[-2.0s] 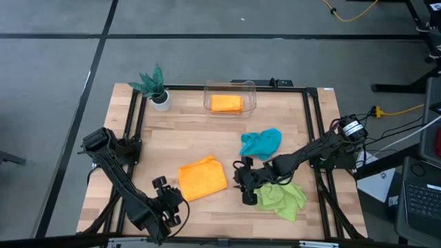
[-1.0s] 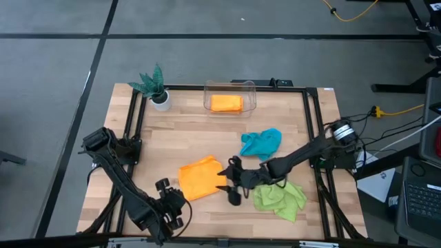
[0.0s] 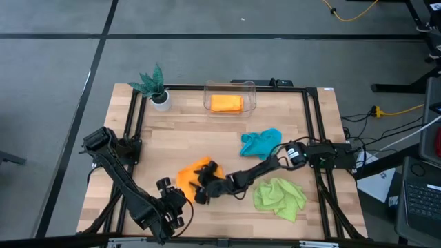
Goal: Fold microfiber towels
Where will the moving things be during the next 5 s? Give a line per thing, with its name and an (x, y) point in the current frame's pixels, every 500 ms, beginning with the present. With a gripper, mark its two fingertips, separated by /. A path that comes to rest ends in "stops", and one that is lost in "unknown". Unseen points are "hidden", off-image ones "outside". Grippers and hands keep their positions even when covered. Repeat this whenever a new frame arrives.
orange microfiber towel: (199, 179) (198, 181) (200, 180) (202, 180) (197, 184) (198, 182) (198, 181) (199, 181) (200, 183) (206, 190) (211, 198)
robot's left gripper: (182, 194)/(185, 202) (182, 194)/(185, 202) (182, 194)/(185, 202) (182, 194)/(185, 202) (182, 194)/(185, 202) (183, 195)/(186, 203) (197, 208)/(198, 216) (196, 203)/(197, 211) (195, 202)/(196, 210) (194, 206)/(195, 206) (199, 222)/(199, 222)
robot's right gripper: (190, 183)/(194, 172) (195, 192)/(190, 182) (190, 183)/(188, 171) (190, 175)/(197, 165) (188, 186)/(189, 174) (207, 186)/(205, 173) (220, 207)/(215, 195) (218, 209)/(213, 198) (221, 205)/(217, 194) (218, 198)/(218, 195) (226, 214)/(226, 213)

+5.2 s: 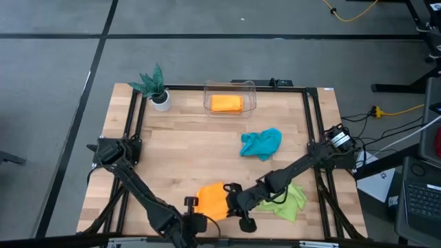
orange microfiber towel: (213, 201) (212, 200) (210, 198) (209, 197) (209, 198) (208, 198) (206, 198) (200, 191) (198, 165) stops
robot's left gripper: (200, 224)/(200, 224) (195, 208)/(195, 208) (196, 198)/(196, 201) (191, 188)/(191, 195) (174, 186)/(174, 193) (169, 193)/(171, 200) (170, 194)/(172, 202) (171, 194)/(173, 202) (174, 192)/(176, 200) stops
robot's right gripper: (227, 217)/(227, 216) (218, 197)/(218, 197) (217, 191)/(217, 188) (215, 189)/(215, 180) (214, 188)/(214, 177) (210, 216)/(204, 207) (205, 214)/(198, 207) (191, 198)/(188, 189) (185, 162)/(191, 155) (181, 181)/(181, 171) (190, 180)/(186, 171)

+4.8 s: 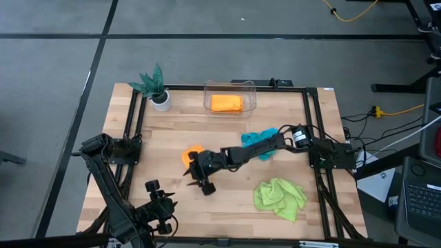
orange microfiber towel: (196, 163) (194, 166) (196, 161) (198, 167) (197, 167) (195, 169) (202, 180) (207, 183) stops
robot's right gripper: (187, 185)/(183, 176) (187, 177)/(185, 169) (184, 161)/(189, 155) (174, 164)/(179, 155) (190, 185)/(186, 176) (183, 177)/(185, 169) (187, 188)/(187, 178) (191, 185)/(192, 175) (209, 168)/(213, 159) (227, 182)/(228, 172) (223, 190)/(223, 181)

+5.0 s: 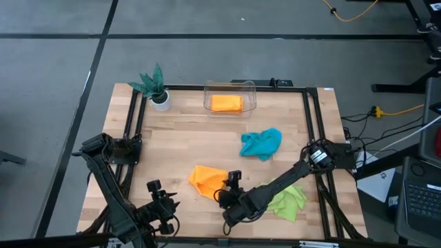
orange microfiber towel: (209, 182) (209, 182) (209, 183) (210, 190) (211, 196) (210, 197) (209, 199) (209, 199) (208, 197) (203, 194) (203, 189)
robot's left gripper: (177, 194)/(179, 202) (177, 194)/(179, 202) (178, 193)/(180, 201) (179, 194)/(181, 202) (179, 194)/(181, 202) (179, 194)/(181, 202) (179, 194)/(181, 202) (182, 193)/(184, 201) (181, 181)/(184, 188) stops
robot's right gripper: (223, 190)/(223, 181) (221, 185)/(221, 177) (221, 188)/(220, 187) (221, 211)/(221, 209) (220, 220)/(217, 211) (215, 206)/(215, 197) (211, 212)/(210, 203) (206, 198)/(208, 190) (202, 194)/(207, 187) (196, 200)/(193, 193) (201, 187)/(197, 179)

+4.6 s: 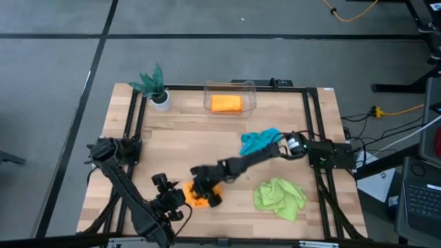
orange microfiber towel: (202, 193) (203, 188) (204, 183) (205, 183) (205, 180) (205, 166) (215, 150) (228, 129) (227, 114) (227, 101) (226, 103)
robot's left gripper: (178, 182)/(181, 188) (178, 181)/(181, 187) (178, 180)/(182, 186) (181, 174)/(184, 180) (181, 173)/(184, 179) (180, 173)/(183, 179) (176, 180)/(179, 186) stops
robot's right gripper: (196, 197)/(192, 190) (207, 185)/(203, 178) (211, 196)/(209, 188) (206, 202)/(205, 193) (207, 198)/(205, 182) (207, 171)/(207, 163) (216, 157)/(216, 156) (231, 117)/(232, 116) (223, 97)/(223, 96) (225, 101)/(225, 96) (224, 110)/(226, 96)

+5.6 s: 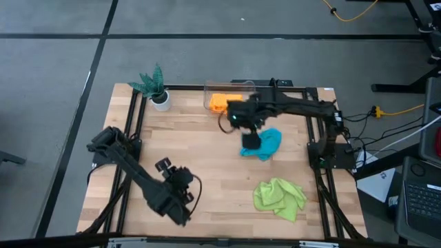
robot's left gripper: (181, 170)/(184, 176) (188, 155)/(191, 161) (183, 142)/(186, 148) (187, 140)/(190, 145) (204, 141)/(206, 146) stops
robot's right gripper: (245, 136)/(246, 121) (272, 157)/(273, 141) (274, 164)/(276, 150) (258, 151)/(264, 138) (248, 140)/(257, 130) (249, 140)/(255, 133) (238, 137)/(238, 136) (247, 135)/(249, 132) (248, 137)/(258, 130) (250, 136)/(252, 134) (237, 139)/(237, 139)

